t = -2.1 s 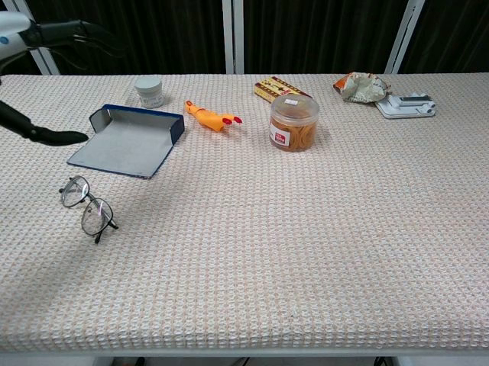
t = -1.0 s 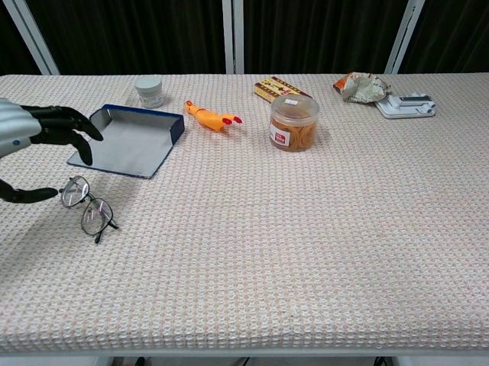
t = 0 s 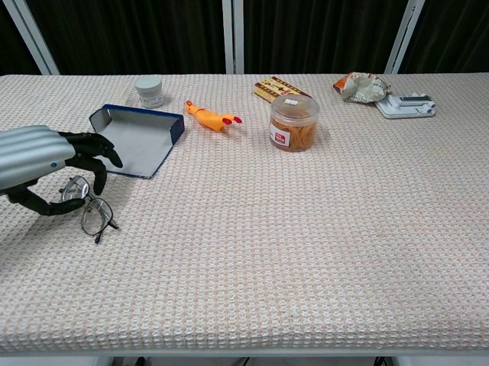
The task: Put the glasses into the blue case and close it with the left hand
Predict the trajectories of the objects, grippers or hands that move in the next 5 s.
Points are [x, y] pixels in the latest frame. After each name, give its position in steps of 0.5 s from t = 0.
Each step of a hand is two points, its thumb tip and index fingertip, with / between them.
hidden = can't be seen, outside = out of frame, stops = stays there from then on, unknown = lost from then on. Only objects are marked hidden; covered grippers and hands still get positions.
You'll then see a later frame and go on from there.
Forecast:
round wire-frame glasses: [88, 207] [89, 202] [100, 166] [112, 127] [121, 130] [132, 128] [136, 129] stops
left robot hand: [85, 201]/[97, 194] [86, 196]/[90, 193] [94, 160]/[97, 156] [106, 122]/[109, 118] [116, 126]/[119, 123] [128, 124]/[131, 121] [133, 122]/[143, 110] [121, 122]/[139, 105] [90, 131]/[105, 129] [108, 134]/[127, 128] [118, 132]/[136, 126]

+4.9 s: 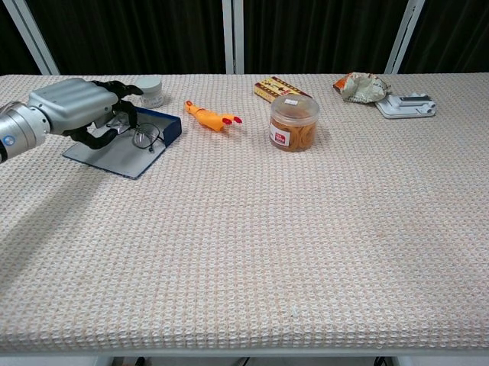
round wire-frame glasses: [135, 131] [142, 128] [143, 127] [144, 127] [144, 127] [146, 125] [151, 121] [154, 119] [154, 120] [139, 130] [123, 142]
blue folding glasses case: [125, 140] [127, 140] [127, 140] [127, 140] [127, 140] [129, 138] [135, 131] [141, 125] [143, 123] [129, 131] [114, 141]
left robot hand: [116, 132]/[133, 127] [125, 133]/[144, 125] [91, 145]/[117, 117] [72, 163]/[105, 123] [86, 169]/[119, 130] [100, 167]/[132, 129] [106, 157]/[131, 123] [114, 145]/[134, 120] [121, 141]/[127, 132] [102, 144]/[104, 139] [83, 149]/[85, 144]

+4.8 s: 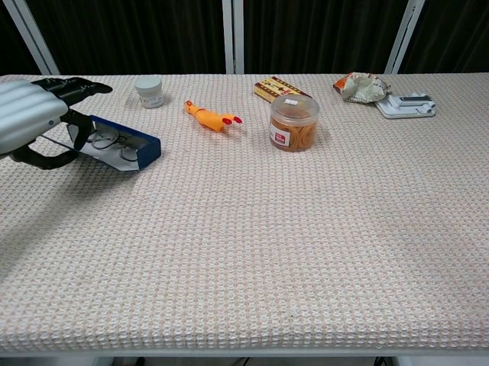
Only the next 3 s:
round wire-frame glasses: [118, 145] [132, 137] [136, 133] [146, 128] [152, 125] [156, 124] [156, 124]
blue folding glasses case: [109, 143] [126, 136] [134, 130] [144, 126] [151, 124] [156, 122] [156, 122]
left robot hand: [76, 154]/[78, 149] [95, 140]/[98, 135] [106, 121]/[110, 116] [124, 112]/[128, 107] [136, 109]/[151, 88] [144, 106]/[169, 68] [140, 104]/[164, 61]

